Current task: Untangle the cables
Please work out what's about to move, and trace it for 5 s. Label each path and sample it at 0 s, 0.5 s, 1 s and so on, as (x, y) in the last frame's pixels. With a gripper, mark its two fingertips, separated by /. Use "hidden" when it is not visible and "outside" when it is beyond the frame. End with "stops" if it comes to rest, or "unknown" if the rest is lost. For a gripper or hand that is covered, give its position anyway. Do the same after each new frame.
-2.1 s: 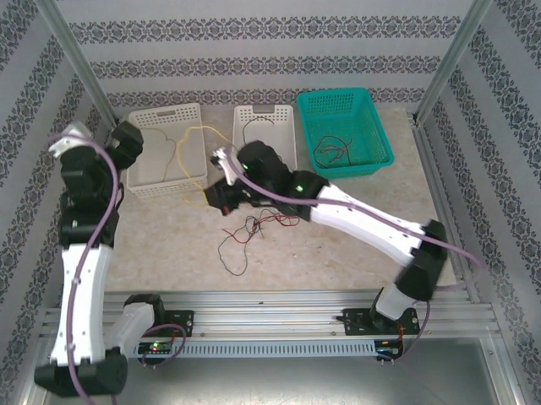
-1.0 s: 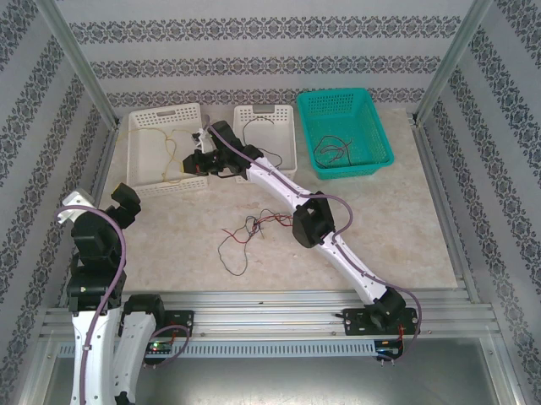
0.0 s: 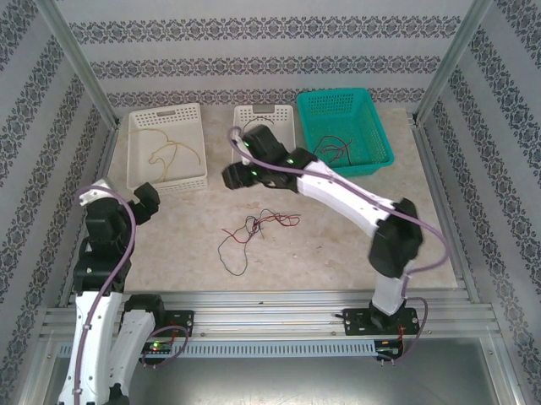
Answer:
black cable: (238, 245) (238, 245) (238, 245) (236, 238) (233, 232) (232, 231) (232, 230) (233, 226) (249, 213) (252, 213) (202, 191)
black cable: (268, 221) (268, 221) (268, 221) (265, 215) (259, 214) (257, 215) (257, 213) (260, 211) (279, 202) (287, 202) (293, 207)
red cable: (263, 225) (263, 225) (263, 225) (260, 218) (260, 213) (261, 212) (263, 210) (265, 207) (281, 198) (289, 199) (294, 206)
robot's left gripper: (116, 204)/(146, 187) (176, 204)/(204, 197) (190, 207)/(218, 203) (191, 210)/(219, 207) (211, 226)/(236, 225) (228, 235)/(253, 238) (232, 236)/(247, 240) (239, 237)/(239, 237) (232, 224)/(232, 224) (232, 223)/(232, 223) (165, 172)/(165, 172)
robot's right gripper: (227, 177)/(243, 172) (285, 216)/(301, 211) (295, 221)/(309, 217) (293, 214)/(293, 214) (287, 213)/(287, 213) (285, 218)/(285, 218) (287, 217)/(287, 217) (289, 216)/(289, 216) (309, 210)/(309, 210) (316, 213)/(316, 213) (324, 221)/(324, 221)

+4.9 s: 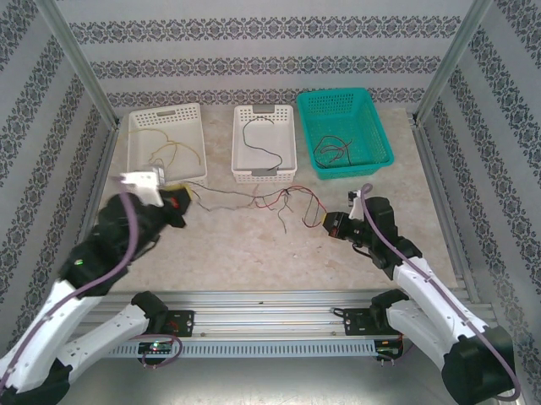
black cable: (227, 196) (103, 170) (167, 145) (214, 137) (247, 138) (262, 140) (276, 73) (270, 129) (265, 159) stops
black cable: (295, 204) (286, 219) (280, 220) (277, 221) (274, 224) (272, 225) (271, 226) (271, 226) (271, 227) (274, 220) (276, 215)
red cable: (292, 203) (301, 214) (302, 211) (299, 213) (294, 216) (290, 219) (289, 221) (289, 222) (290, 222) (294, 210) (293, 206)
robot's left gripper: (189, 187)/(189, 187) (88, 137)/(88, 137) (153, 99)/(153, 99) (232, 61)/(232, 61) (266, 90)/(266, 90) (272, 79)/(272, 79) (266, 44)/(266, 44) (271, 84)/(271, 84) (253, 142)/(277, 142) (248, 187)/(273, 189) (247, 229)/(272, 237)
robot's right gripper: (323, 218)/(323, 218) (330, 230)/(330, 230) (331, 224)/(331, 224) (326, 227)/(326, 227) (318, 229)/(318, 229) (318, 231)/(318, 231) (317, 233)/(317, 233) (318, 235)/(318, 235) (318, 234)/(318, 234) (320, 223)/(320, 223) (319, 218)/(319, 218)

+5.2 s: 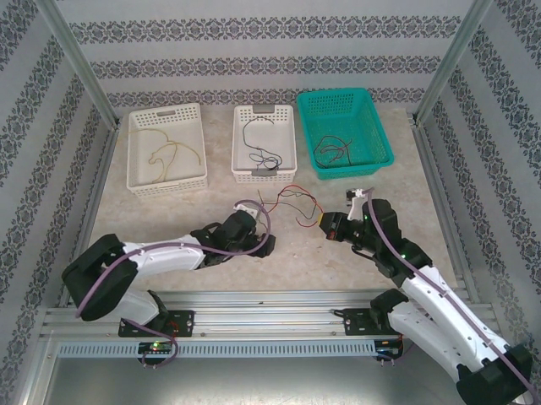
black cable: (277, 213) (279, 212) (280, 211) (272, 209) (260, 206) (233, 194) (203, 180) (198, 164) (232, 145) (265, 127) (264, 140)
red cable: (292, 204) (290, 205) (287, 206) (292, 208) (298, 210) (307, 213) (316, 216) (327, 207) (340, 181) (353, 154) (356, 150)
robot's left gripper: (244, 231)/(270, 239) (243, 222)/(269, 233) (243, 210)/(265, 220) (251, 209)/(251, 209) (219, 194)/(219, 194) (160, 147)/(160, 147) (178, 60)/(178, 60) (235, 17)/(235, 17) (253, 23)/(253, 23) (265, 44)/(265, 44) (271, 85)/(271, 85)
robot's right gripper: (319, 218)/(319, 218) (316, 218)/(316, 218) (315, 222)/(315, 222) (316, 225)/(316, 225) (330, 227)/(330, 227) (336, 240)/(336, 240) (339, 242)/(339, 242) (349, 223)/(349, 223) (370, 191)/(370, 191) (378, 185)/(378, 185) (381, 181)/(381, 181)

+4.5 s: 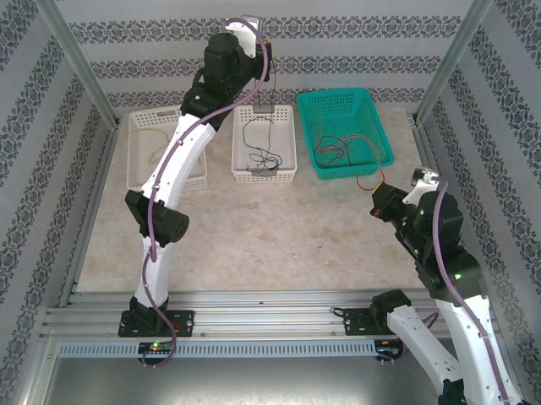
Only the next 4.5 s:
black cable: (265, 127) (264, 140) (263, 151) (263, 152) (260, 152) stops
red cable: (353, 154) (356, 150) (358, 142) (357, 121) (344, 121) (333, 129) (330, 140) (327, 144) stops
robot's left gripper: (265, 44)/(265, 44) (271, 84)/(271, 84) (266, 126)/(269, 126) (260, 124)/(276, 125) (244, 109)/(274, 113) (218, 145)/(250, 147) (203, 169)/(235, 171) (179, 180)/(214, 182) (156, 203)/(189, 203) (143, 203)/(173, 196)
robot's right gripper: (378, 185)/(378, 185) (380, 181)/(380, 181) (381, 167)/(381, 167) (378, 145)/(378, 145) (359, 128)/(359, 128) (352, 142)/(352, 142) (348, 139)/(357, 142) (348, 125)/(378, 133) (354, 168)/(385, 174) (350, 187)/(379, 188)

